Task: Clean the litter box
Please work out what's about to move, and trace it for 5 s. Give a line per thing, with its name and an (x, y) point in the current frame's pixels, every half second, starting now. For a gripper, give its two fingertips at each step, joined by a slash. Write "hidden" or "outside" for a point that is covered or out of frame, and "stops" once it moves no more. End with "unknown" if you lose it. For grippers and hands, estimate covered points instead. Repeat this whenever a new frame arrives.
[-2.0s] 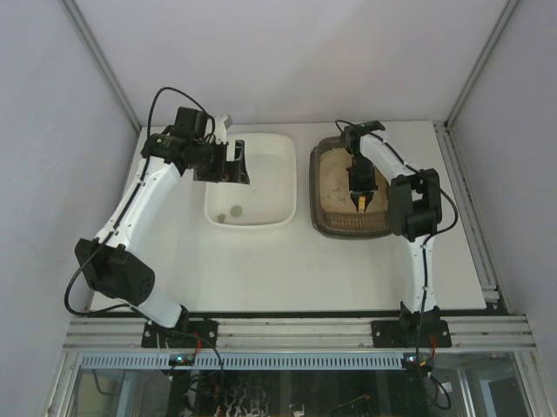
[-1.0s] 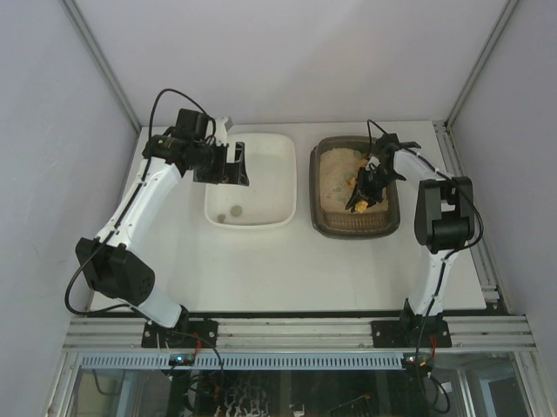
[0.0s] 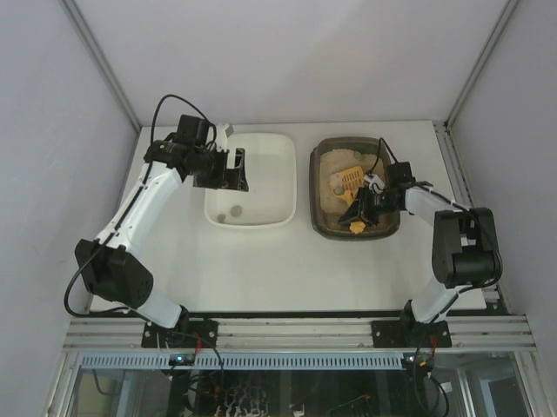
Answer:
yellow slotted litter scoop: (352, 191) (355, 191) (352, 183) (355, 170) (346, 171) (343, 168) (341, 177) (346, 180) (358, 183) (359, 183) (313, 158)
grey-green litter clump: (339, 190) (344, 186) (340, 177) (346, 164) (337, 163) (334, 160) (334, 171) (338, 174) (350, 176) (350, 178) (307, 155)
robot's left gripper: (220, 187)/(247, 189) (217, 188)/(244, 191) (200, 194)/(229, 200) (180, 209)/(210, 216) (182, 212)/(211, 219) (182, 213)/(212, 219) (183, 213)/(212, 220) (184, 213)/(213, 220) (184, 213)/(213, 220) (185, 213)/(214, 220) (171, 205)/(202, 209)
robot's right gripper: (339, 223)/(341, 225) (338, 223)/(339, 225) (329, 219)/(330, 219) (328, 205)/(329, 205) (323, 199)/(323, 201) (322, 195)/(322, 197) (321, 202)/(321, 204) (335, 211)/(337, 212) (341, 213)/(343, 214) (339, 215)/(341, 217) (311, 196)/(314, 196)

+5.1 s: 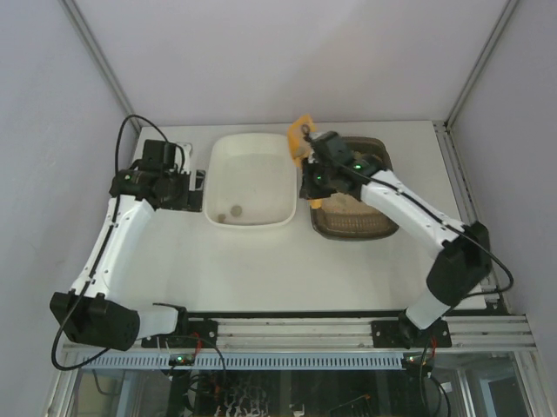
yellow slotted litter scoop: (306, 154) (279, 176) (303, 173) (345, 167) (354, 171) (353, 169) (355, 166) (351, 169) (349, 173) (354, 174) (357, 175)
grey-green litter clump: (300, 151) (246, 169) (236, 166) (226, 164) stops
robot's left gripper: (168, 204)/(199, 207) (160, 204)/(191, 203) (160, 204)/(190, 203) (170, 205)/(198, 205) (178, 191)/(205, 192) stops
robot's right gripper: (302, 196)/(306, 196) (298, 206)/(302, 203) (321, 200)/(324, 197) (381, 205)/(385, 202) (379, 204)/(383, 201) (388, 188)/(391, 185) (392, 188)/(394, 185) (380, 190)/(383, 187) (366, 206)/(369, 203) (371, 208)/(375, 206) (356, 209)/(359, 208)

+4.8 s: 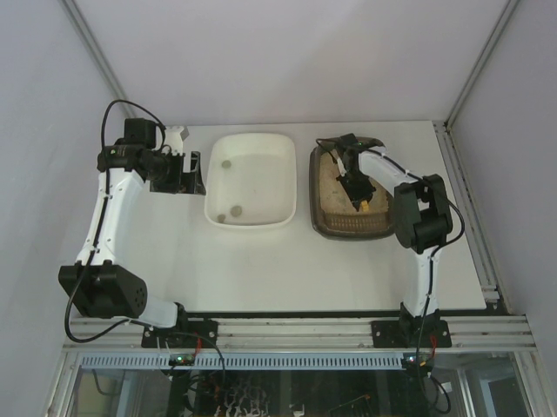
yellow slotted litter scoop: (357, 175) (358, 175) (360, 174) (361, 177) (358, 175) (355, 169) (356, 169) (358, 168) (363, 167) (364, 175) (371, 158)
grey-green litter clump: hidden hidden hidden (349, 169) (349, 162) (351, 160) (356, 163) (360, 164) (362, 160) (363, 167) (362, 146)
robot's left gripper: (177, 191)/(204, 192) (178, 191)/(204, 192) (178, 191)/(205, 192) (180, 192)/(206, 193) (183, 210)/(209, 214) (180, 225)/(207, 230) (183, 226)/(210, 230) (185, 226)/(212, 231) (188, 227)/(214, 232) stops
robot's right gripper: (359, 210)/(362, 208) (354, 209)/(358, 209) (353, 206)/(357, 207) (352, 212)/(355, 213) (340, 210)/(342, 211) (330, 197)/(330, 198) (327, 190)/(327, 191) (334, 194)/(335, 196) (338, 195)/(338, 197) (339, 200)/(340, 203) (345, 190)/(346, 191)

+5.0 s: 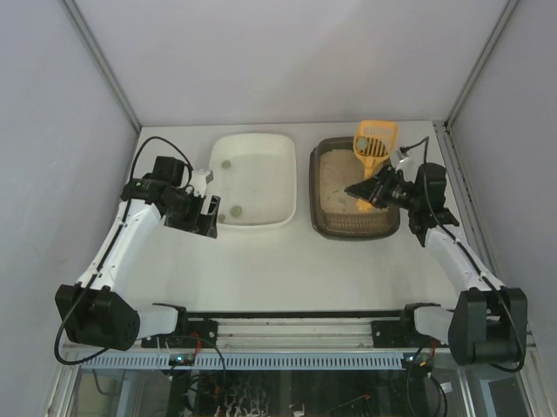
yellow slotted litter scoop: (372, 156) (359, 162) (313, 150) (291, 169) (276, 183) (271, 187) (340, 168) (367, 192) (353, 185) (343, 182) (342, 188)
grey-green litter clump: (362, 143) (349, 154) (302, 147) hidden hidden (226, 220) (231, 222) stops
robot's left gripper: (190, 229)/(216, 235) (190, 229)/(216, 235) (169, 219)/(197, 222) (157, 214)/(189, 218) (145, 215)/(178, 219) (149, 201)/(181, 205) (186, 159)/(215, 167) (220, 163)/(246, 174) (219, 163)/(245, 174) (216, 163)/(242, 174) (215, 166)/(241, 177)
robot's right gripper: (347, 189)/(348, 190) (335, 192)/(336, 193) (299, 191)/(302, 192) (291, 218)/(295, 216) (299, 214)/(302, 210) (303, 212)/(305, 209) (360, 207)/(365, 206) (360, 235)/(365, 235) (345, 226)/(349, 226) (331, 219)/(335, 219) (323, 214)/(327, 216)

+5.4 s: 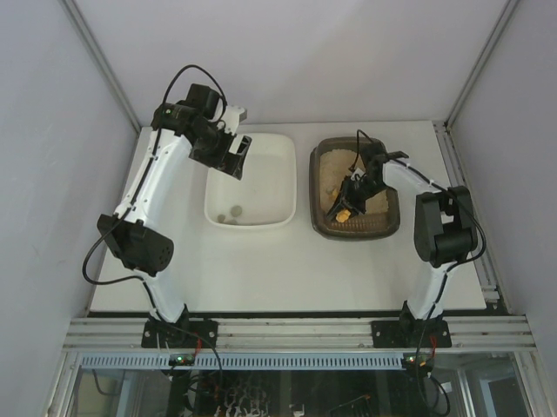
yellow slotted litter scoop: (342, 193) (343, 192) (349, 192) (355, 188) (361, 183) (352, 178) (354, 176) (361, 183) (352, 176) (348, 159) (348, 169)
grey-green litter clump: hidden hidden hidden hidden (354, 175) (346, 170) (350, 170) (354, 177) (344, 169) (340, 151) (342, 161)
robot's left gripper: (213, 166)/(240, 177) (209, 165)/(236, 176) (208, 165)/(235, 177) (206, 176)/(233, 188) (195, 199)/(223, 212) (194, 203)/(222, 216) stops
robot's right gripper: (326, 219)/(329, 222) (323, 216)/(326, 218) (333, 216)/(335, 218) (341, 230)/(343, 231) (339, 216)/(341, 217) (327, 206)/(327, 207) (327, 202)/(327, 204) (336, 214)/(337, 215) (332, 203)/(331, 205) (327, 183)/(326, 185) (326, 191)/(325, 194)

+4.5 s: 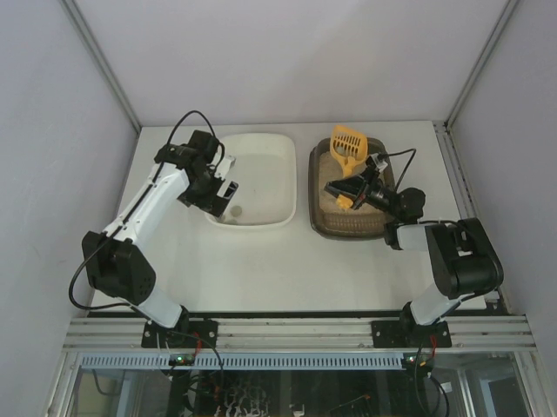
yellow slotted litter scoop: (347, 158) (348, 170) (361, 179) (361, 177) (333, 166) (284, 165) (285, 176) (336, 167) (345, 181) (347, 182) (343, 186)
grey-green litter clump: (339, 150) (342, 161) (365, 173) (355, 170) (321, 161) hidden (253, 215) (248, 221) stops
robot's left gripper: (191, 206)/(219, 219) (191, 205)/(219, 219) (191, 207)/(218, 220) (190, 206)/(218, 219) (184, 205)/(213, 216) (158, 190)/(190, 193) (152, 195)/(185, 197) (158, 187)/(190, 191) (203, 129)/(231, 136) (218, 136)/(245, 142) (221, 146)/(246, 151)
robot's right gripper: (327, 182)/(326, 185) (326, 192)/(325, 194) (337, 199)/(336, 201) (337, 198)/(339, 199) (324, 213)/(327, 214) (294, 201)/(298, 199) (307, 203)/(311, 200) (339, 207)/(343, 205) (344, 219)/(349, 219) (343, 214)/(348, 214) (338, 224)/(342, 224)

